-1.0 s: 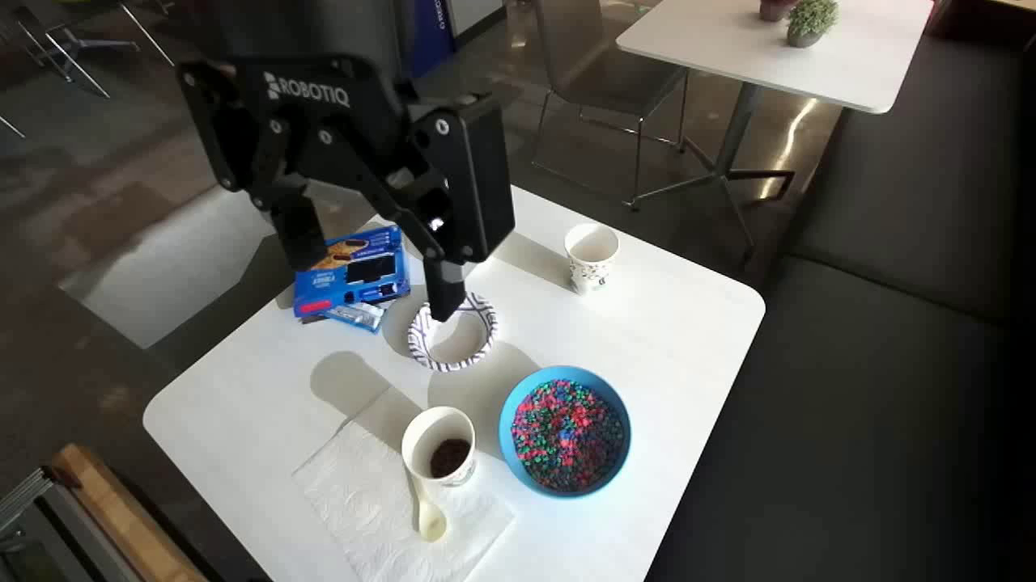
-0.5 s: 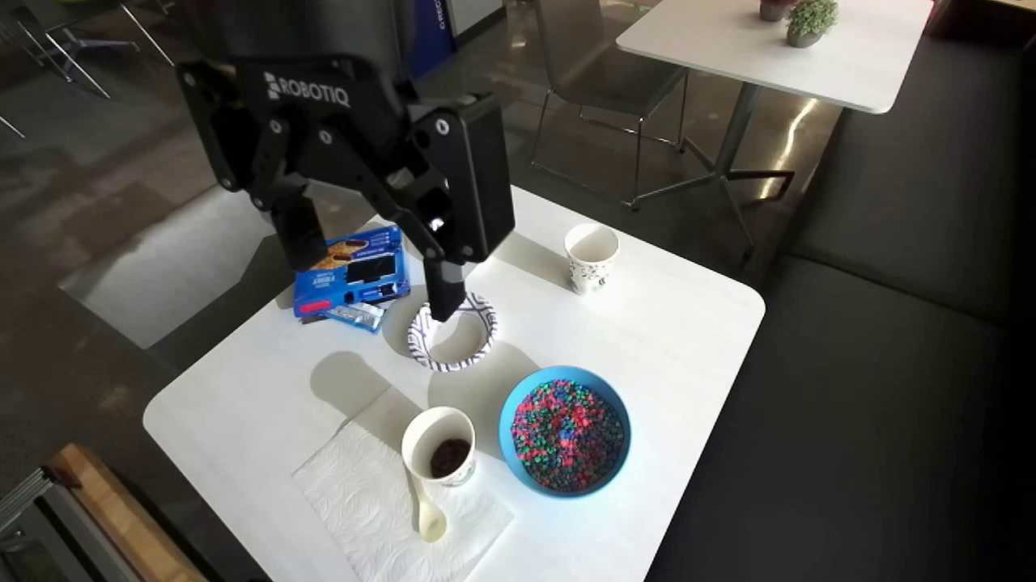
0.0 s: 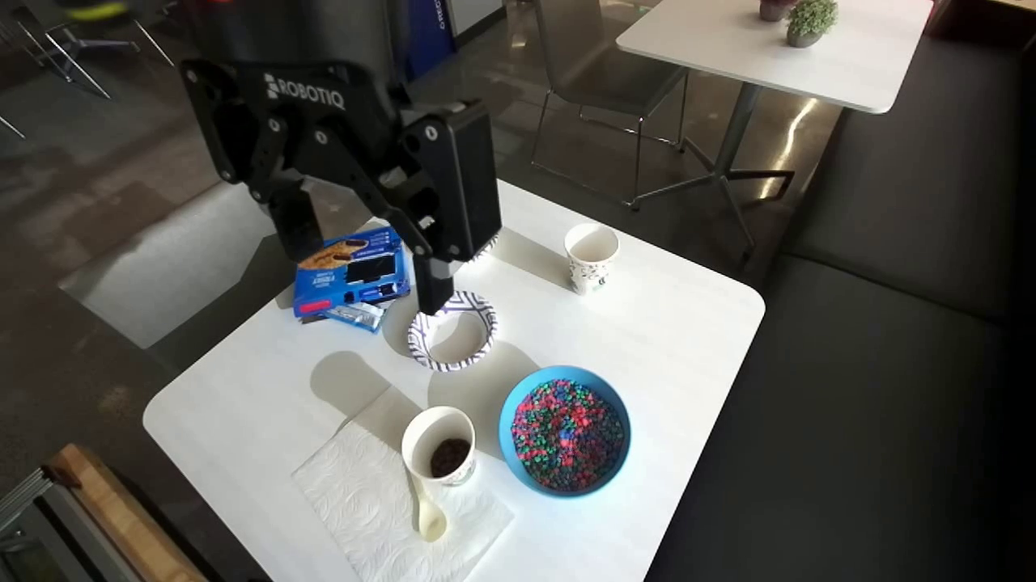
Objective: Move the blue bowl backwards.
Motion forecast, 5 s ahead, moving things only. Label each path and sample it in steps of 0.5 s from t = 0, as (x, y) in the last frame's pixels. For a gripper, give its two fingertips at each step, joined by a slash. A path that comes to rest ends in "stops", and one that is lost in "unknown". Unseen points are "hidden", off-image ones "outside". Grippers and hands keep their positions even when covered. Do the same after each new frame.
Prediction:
blue bowl of colorful candies: (565, 432) (565, 432) (565, 432) (565, 432) (565, 432) (565, 432) (565, 432) (565, 432) (566, 424) (567, 415) (567, 402)
gripper: (436, 307)/(314, 261) (460, 288)/(398, 244) (546, 311)/(507, 264) (573, 377)/(544, 333) (577, 378)/(549, 335) (558, 376)/(538, 343) (574, 371)/(558, 340) (570, 385)/(558, 357) (570, 383)/(566, 371) (570, 378)/(569, 375) (558, 358)/(557, 356)

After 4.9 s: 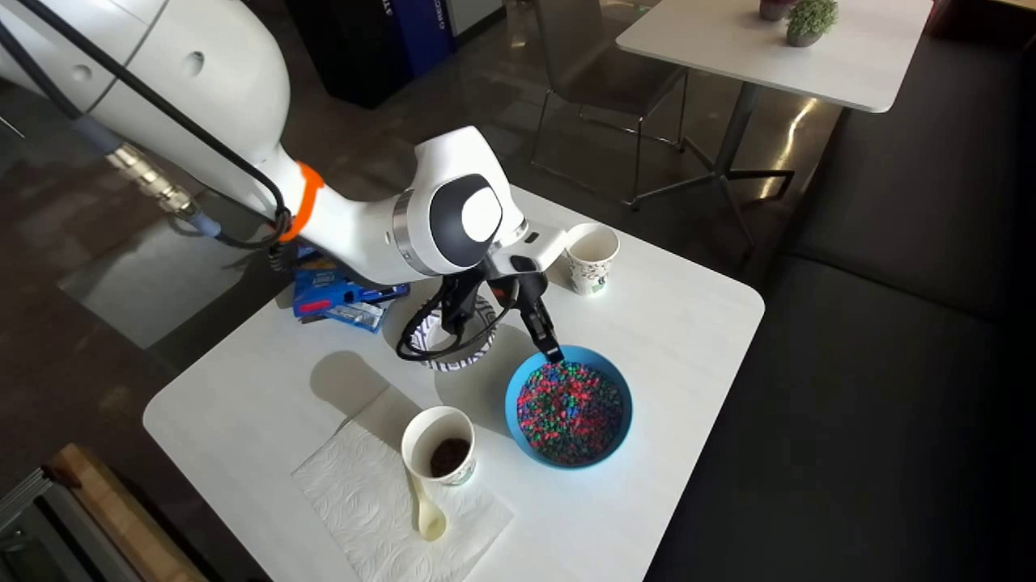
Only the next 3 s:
blue bowl of colorful candies: (568, 407) (556, 364) (547, 323) (540, 306) stops
gripper: (560, 362)/(559, 360) (541, 327)/(539, 326) (520, 298)/(519, 298) (507, 287)/(505, 286) (512, 276)/(500, 274) (509, 267)/(475, 262) (521, 266)/(467, 252)

